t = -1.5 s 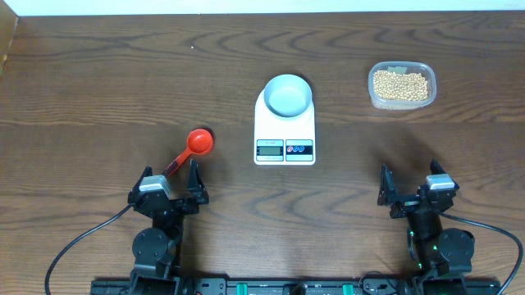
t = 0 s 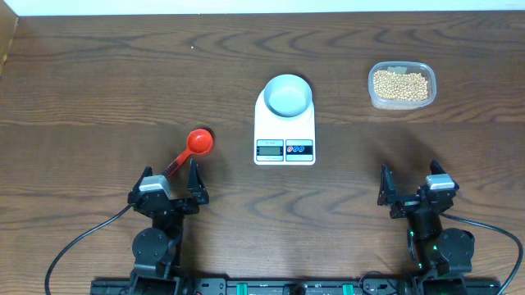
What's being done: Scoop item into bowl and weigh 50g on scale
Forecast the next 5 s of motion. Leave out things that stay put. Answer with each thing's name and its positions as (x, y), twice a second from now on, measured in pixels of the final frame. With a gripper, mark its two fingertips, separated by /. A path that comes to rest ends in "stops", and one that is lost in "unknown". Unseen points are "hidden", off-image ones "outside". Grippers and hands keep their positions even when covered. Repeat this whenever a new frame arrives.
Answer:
robot's left gripper: (150, 168)/(192, 163) (150, 168)/(192, 163) (150, 168)/(192, 163) (150, 168)/(192, 163) (150, 168)/(192, 163) (154, 169)/(195, 164) (144, 167)/(191, 166) (140, 141)/(189, 142) (144, 136)/(192, 137) (142, 147)/(188, 151) (154, 150)/(194, 156)

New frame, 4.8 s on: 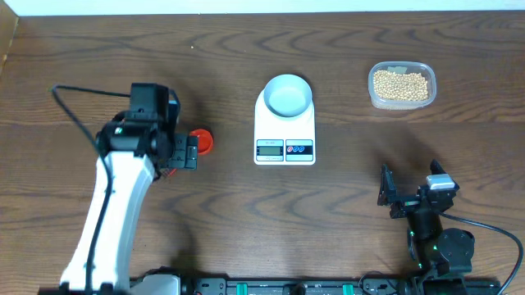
red measuring scoop: (193, 149) (192, 147) (190, 146) (189, 144) (189, 143) (187, 141) (183, 139) (184, 119) (194, 107) (216, 123) (230, 127)
robot's left gripper: (144, 150)/(187, 154) (161, 158)/(198, 163) (163, 150)/(198, 154) (173, 153)/(195, 155) (178, 153)/(191, 154) (181, 151)/(187, 151) (182, 151)/(186, 150) (177, 121)/(180, 119) (210, 122)/(213, 119) (231, 128)/(231, 124) (245, 129)/(245, 125)
robot's right gripper: (384, 166)/(429, 162) (384, 166)/(429, 162) (384, 166)/(429, 162) (384, 166)/(429, 162) (384, 166)/(429, 162) (384, 166)/(429, 162) (384, 166)/(429, 162) (384, 166)/(429, 162) (384, 165)/(425, 163) (382, 164)/(394, 170) (354, 174)/(376, 165)

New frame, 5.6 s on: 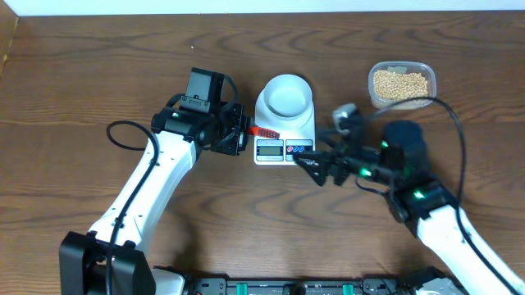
red measuring scoop: (238, 127) (238, 128) (239, 128) (239, 127) (241, 124) (243, 121) (259, 115) (292, 108) (308, 115) (331, 104) (367, 76)
robot's left gripper: (252, 130)/(253, 126) (253, 130)/(254, 126) (255, 131)/(255, 127) (255, 131)/(255, 127) (255, 131)/(255, 127) (254, 143)/(260, 110) (241, 126)/(262, 98) (199, 129)/(231, 111) (198, 130)/(235, 121) (227, 126)/(228, 126) (268, 138)/(270, 139)
robot's right gripper: (293, 155)/(314, 134) (265, 142)/(284, 121) (257, 139)/(269, 126) (261, 133)/(266, 128) (258, 133)/(260, 131) (260, 131)/(260, 131) (284, 117)/(284, 117) (312, 119)/(312, 119) (321, 125)/(321, 125) (348, 117)/(348, 117) (380, 86)/(380, 86)

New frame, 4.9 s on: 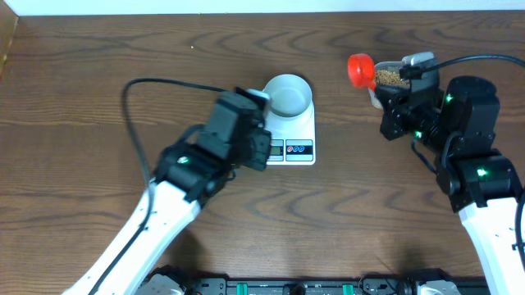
red measuring scoop: (367, 76) (368, 77) (373, 76) (383, 70) stops
robot's left gripper: (260, 134)/(262, 134) (279, 146)/(280, 147) (285, 142)/(286, 142) (288, 144)/(289, 145) (291, 143)/(292, 144) (292, 142)/(293, 143) (291, 144)/(292, 144) (290, 145)/(291, 146) (289, 147)/(290, 148) (287, 148)/(288, 148) (285, 112)/(287, 113)
robot's right gripper: (377, 89)/(377, 89) (379, 88)/(379, 88) (380, 87)/(380, 87) (393, 83)/(393, 83) stops

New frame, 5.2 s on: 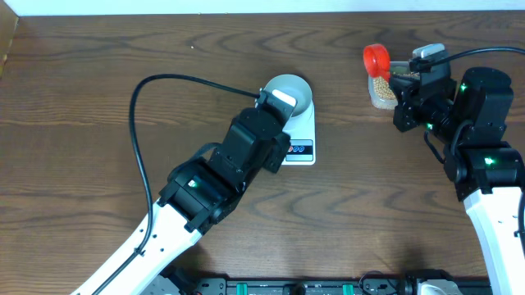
red measuring scoop: (382, 67) (369, 64) (355, 61) (360, 66) (364, 74) (361, 81) (367, 77) hidden hidden hidden hidden
robot's left gripper: (272, 122)/(274, 123) (267, 136)/(268, 136) (224, 132)/(226, 132) (224, 155)/(227, 158) (206, 141)/(238, 168) stops
robot's right gripper: (390, 80)/(390, 80) (372, 75)/(372, 75) (372, 70)/(372, 70) (376, 76)/(376, 76) (381, 82)/(381, 82) (376, 89)/(376, 89) (378, 85)/(378, 85) (398, 74)/(398, 74) (417, 81)/(417, 81) (416, 75)/(416, 75) (411, 82)/(411, 82)

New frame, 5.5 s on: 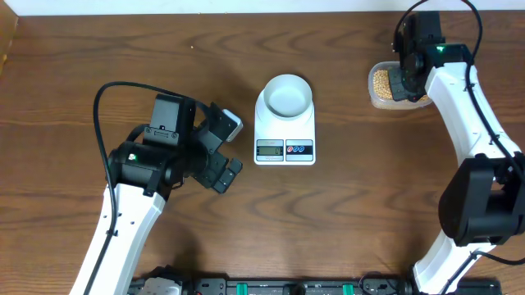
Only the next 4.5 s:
red measuring scoop: hidden hidden hidden (408, 88) (406, 88) (404, 89) (401, 89) (397, 88) stops
robot's right gripper: (408, 87)/(408, 87) (409, 90)/(409, 90) (404, 94)/(404, 94) (408, 94)/(408, 94) (407, 98)/(407, 98) (412, 99)/(412, 99) (408, 101)/(408, 101) (404, 100)/(404, 100) (412, 100)/(412, 100) (411, 99)/(411, 99)

